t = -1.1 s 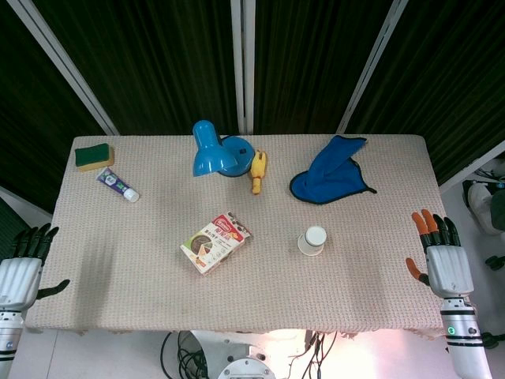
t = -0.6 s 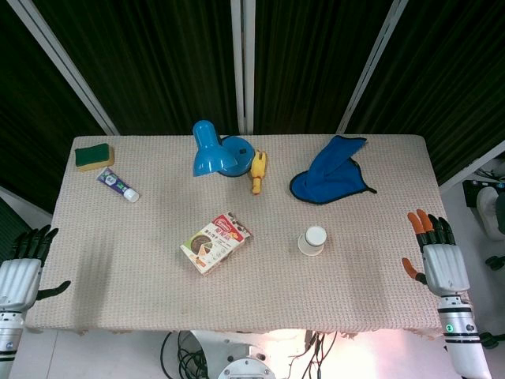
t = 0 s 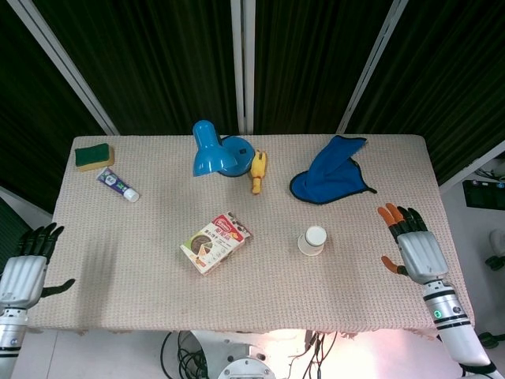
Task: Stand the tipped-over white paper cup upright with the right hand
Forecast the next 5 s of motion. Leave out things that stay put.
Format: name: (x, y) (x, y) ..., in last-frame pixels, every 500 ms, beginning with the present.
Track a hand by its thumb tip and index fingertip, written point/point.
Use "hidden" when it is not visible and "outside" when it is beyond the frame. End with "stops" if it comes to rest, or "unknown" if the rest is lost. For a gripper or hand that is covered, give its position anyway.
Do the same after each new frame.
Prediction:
white paper cup: (312, 241) (312, 241) (312, 241) (312, 241) (310, 240) (302, 241) (316, 249) (325, 244) (326, 240) (326, 240) (321, 241)
right robot hand: (383, 257)/(380, 208) (352, 252)/(335, 205) (329, 251)/(310, 209) (321, 251)/(304, 216) (320, 247)/(310, 223) (312, 249)/(308, 225) (326, 262)/(322, 218) (344, 265)/(343, 213) (340, 254)/(332, 205) (316, 258)/(307, 216) (312, 256)/(306, 228)

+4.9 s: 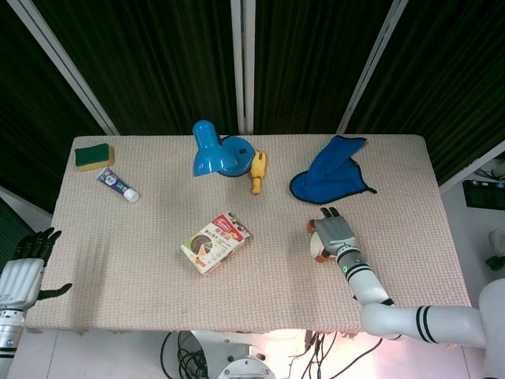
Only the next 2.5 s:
white paper cup: (325, 243) (303, 231) (302, 227) (303, 237) stops
right robot hand: (316, 258)/(309, 230) (296, 246)/(291, 221) (295, 240)/(297, 217) (297, 250)/(299, 225) (306, 250)/(308, 218) (338, 251)/(343, 207)

